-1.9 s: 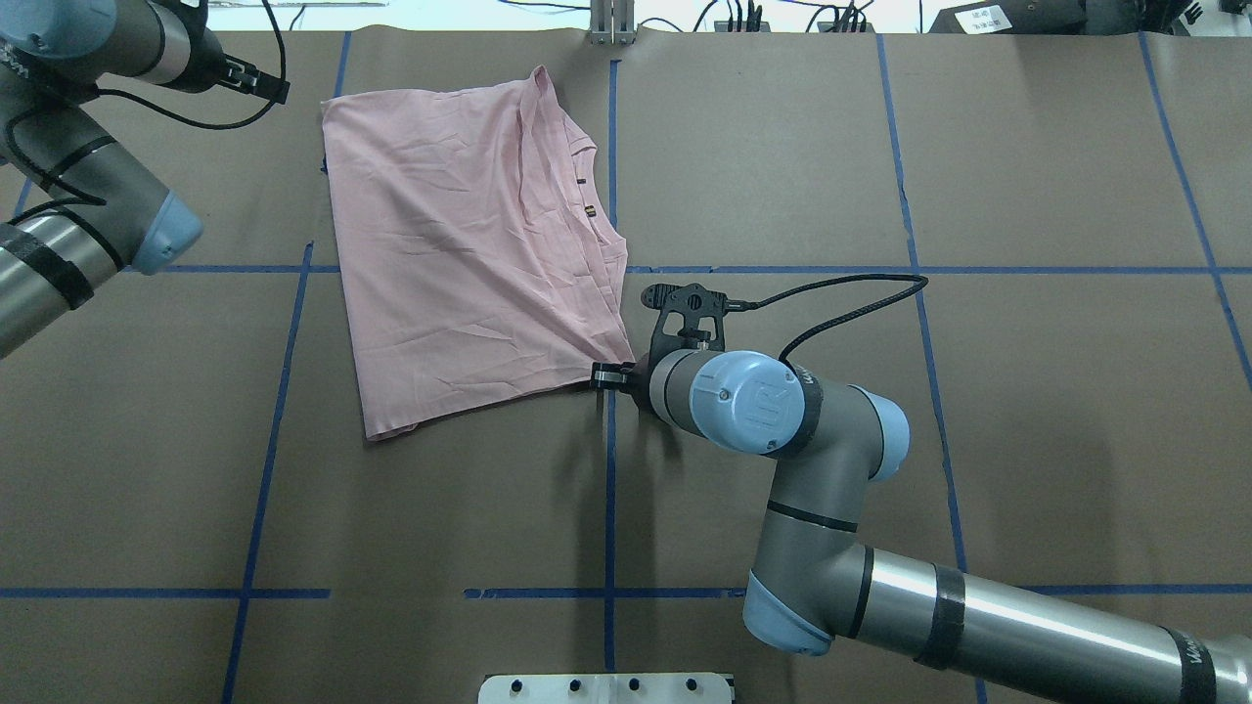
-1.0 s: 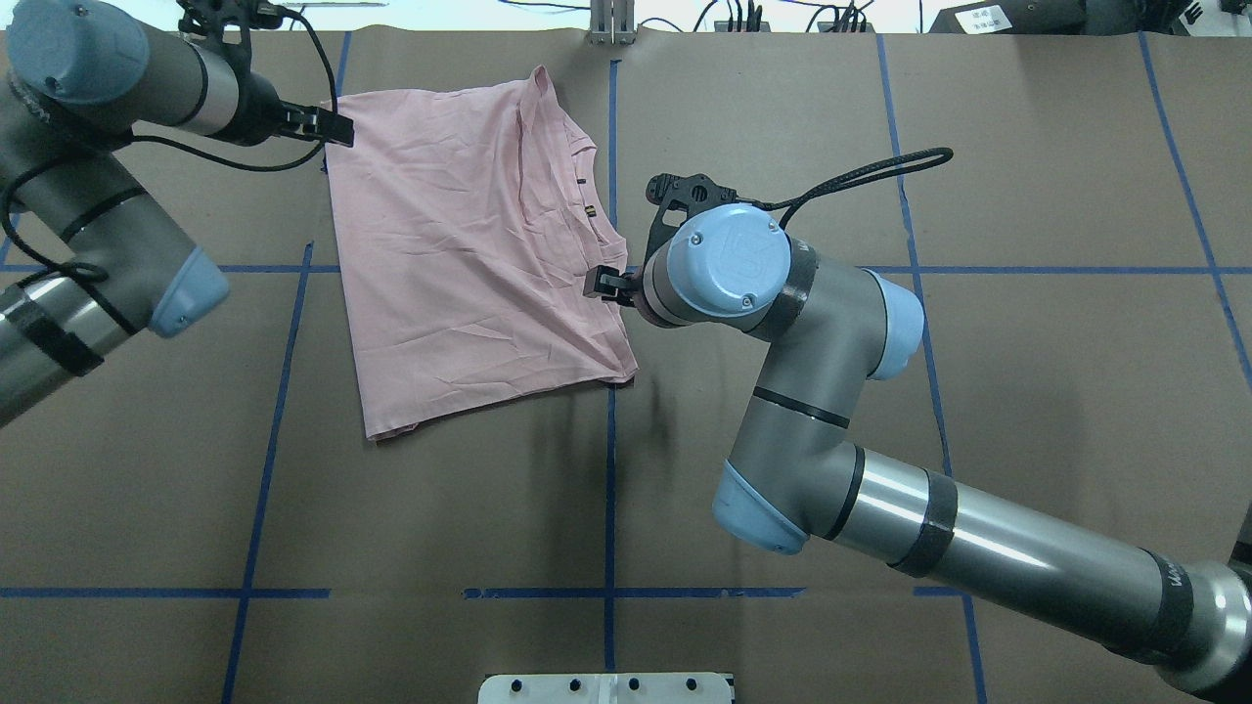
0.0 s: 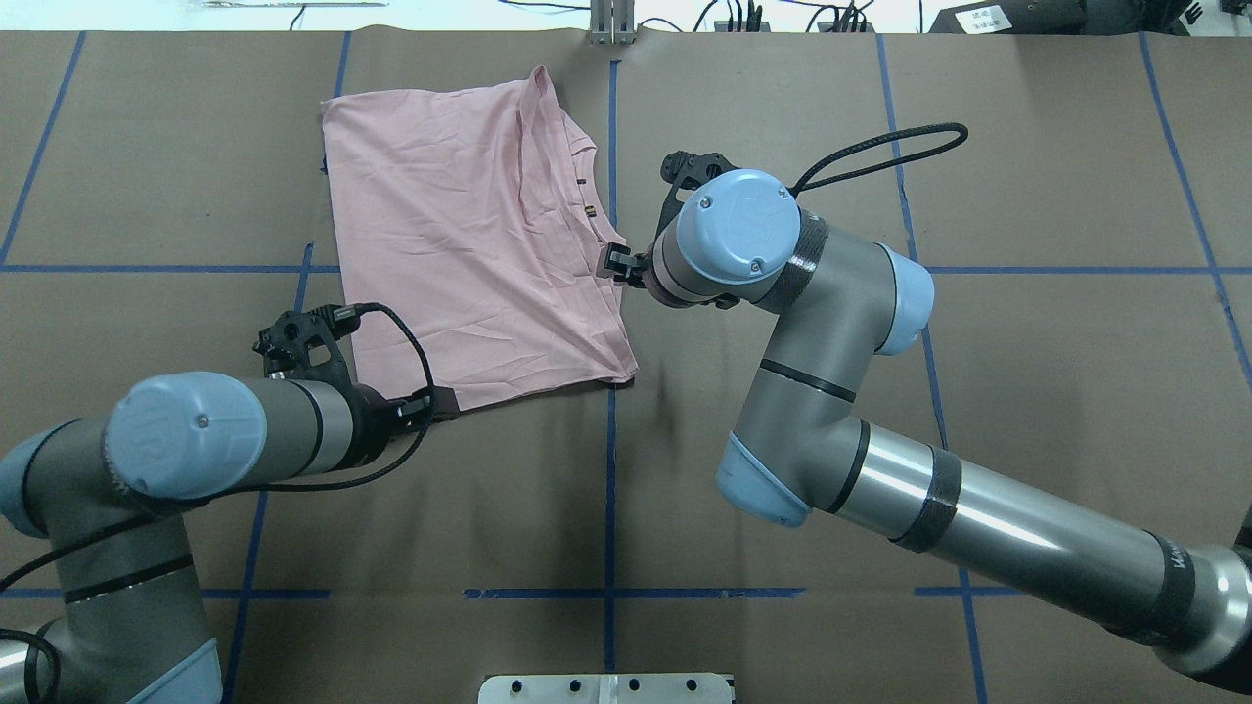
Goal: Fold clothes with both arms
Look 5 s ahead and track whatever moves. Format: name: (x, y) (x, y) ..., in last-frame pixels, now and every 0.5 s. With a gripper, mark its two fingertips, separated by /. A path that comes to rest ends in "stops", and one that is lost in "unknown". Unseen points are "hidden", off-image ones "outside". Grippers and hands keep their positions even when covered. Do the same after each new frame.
robot's left gripper: (394, 429)/(453, 409) (392, 451)/(447, 434) (370, 425)/(424, 414) (359, 419)/(413, 409) (363, 420)/(409, 412) (389, 415)/(390, 414) (392, 411)/(393, 411) stops
robot's right gripper: (620, 279)/(688, 296) (617, 277)/(686, 295) (618, 278)/(687, 296) (618, 278)/(687, 296) (618, 278)/(688, 296) (618, 278)/(682, 300) (591, 294)/(636, 314) (579, 331)/(628, 352) (570, 346)/(616, 365) (583, 349)/(606, 359) (591, 349)/(596, 351)

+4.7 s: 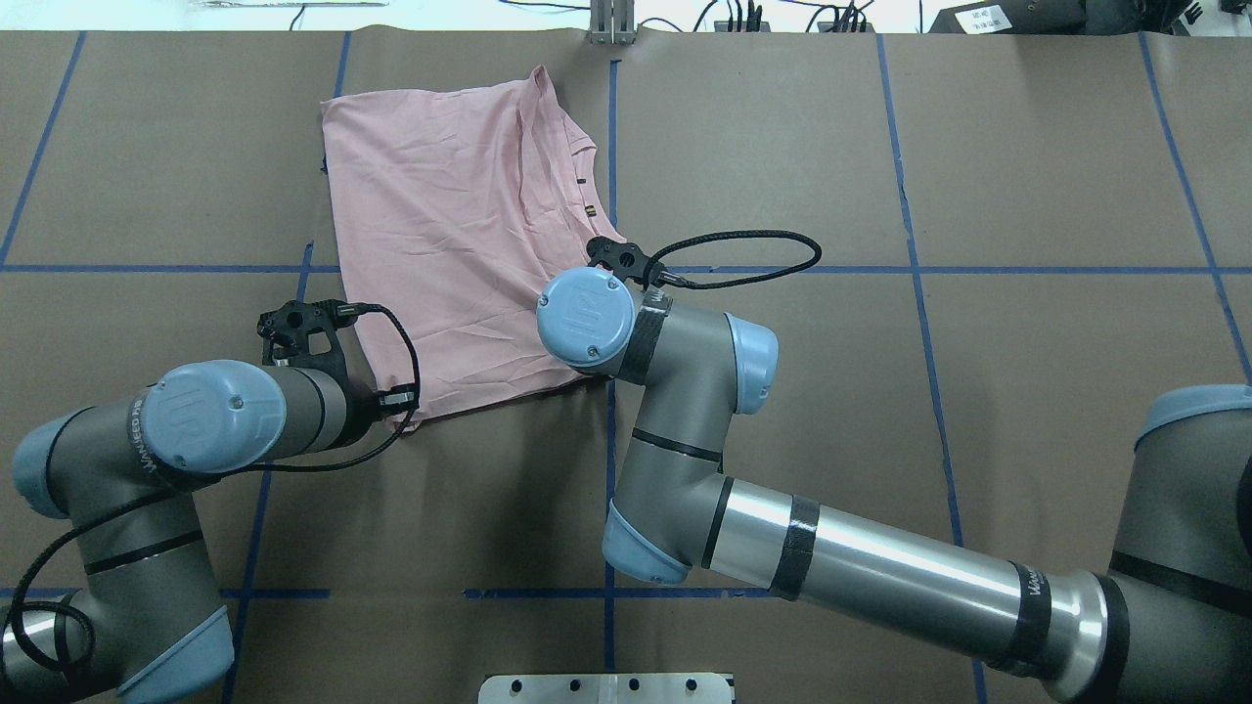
pink shirt: (472, 250) (472, 249) (472, 247) (472, 246) (503, 309) (535, 372) (552, 392) (562, 391) (559, 367) (561, 356) (561, 356)
robot's left gripper: (394, 405)/(394, 405) (396, 405)/(397, 404) (400, 404)/(400, 404) (399, 393)/(400, 393) (390, 379)/(391, 379) (373, 418)/(374, 418) (401, 464)/(402, 464) (414, 342)/(415, 342) (405, 258)/(419, 258) (318, 166)/(383, 180) (116, 67)/(189, 107)
robot's right gripper: (590, 350)/(601, 355) (589, 348)/(592, 349) (586, 346)/(587, 347) (581, 344)/(583, 344) (602, 368)/(604, 369) (651, 466)/(654, 467) (678, 515)/(680, 516) (651, 352)/(653, 353) (638, 271)/(646, 274) (654, 211)/(707, 221) (789, 146)/(864, 149)

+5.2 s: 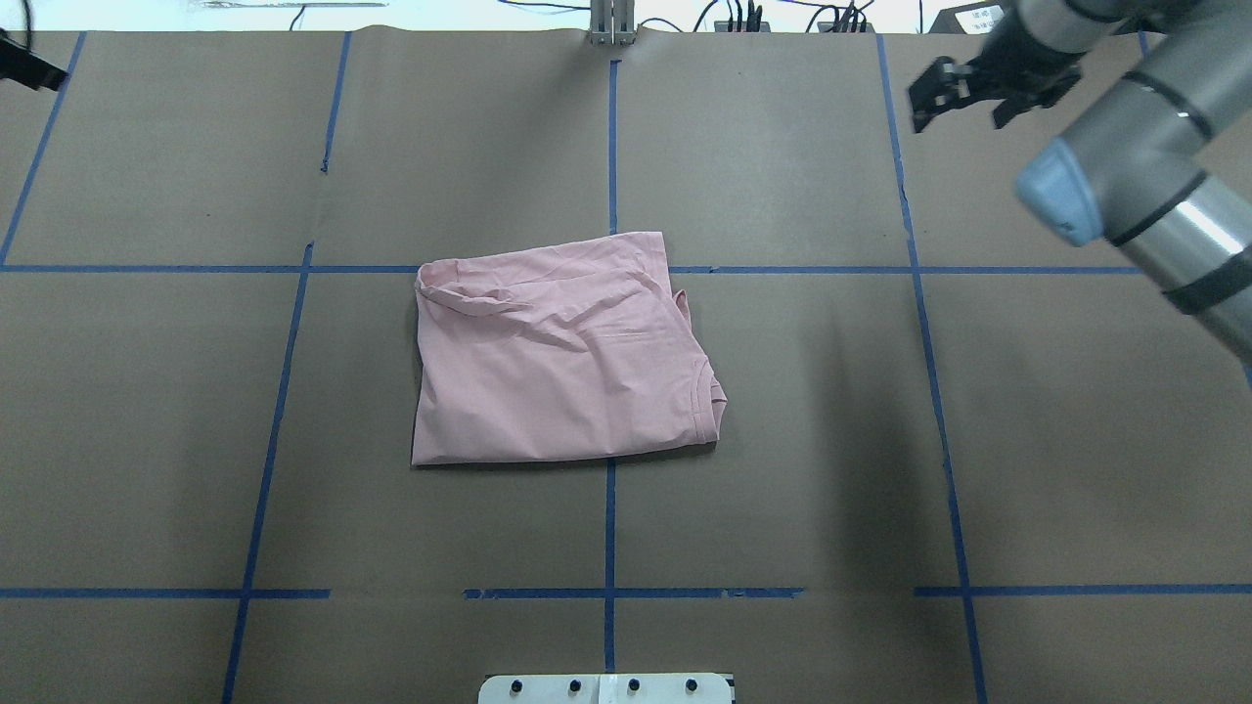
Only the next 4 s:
robot's left gripper: outside/(47, 80) outside outside outside outside outside outside stops
robot's right gripper: (928, 127)/(1002, 122) outside outside outside stops

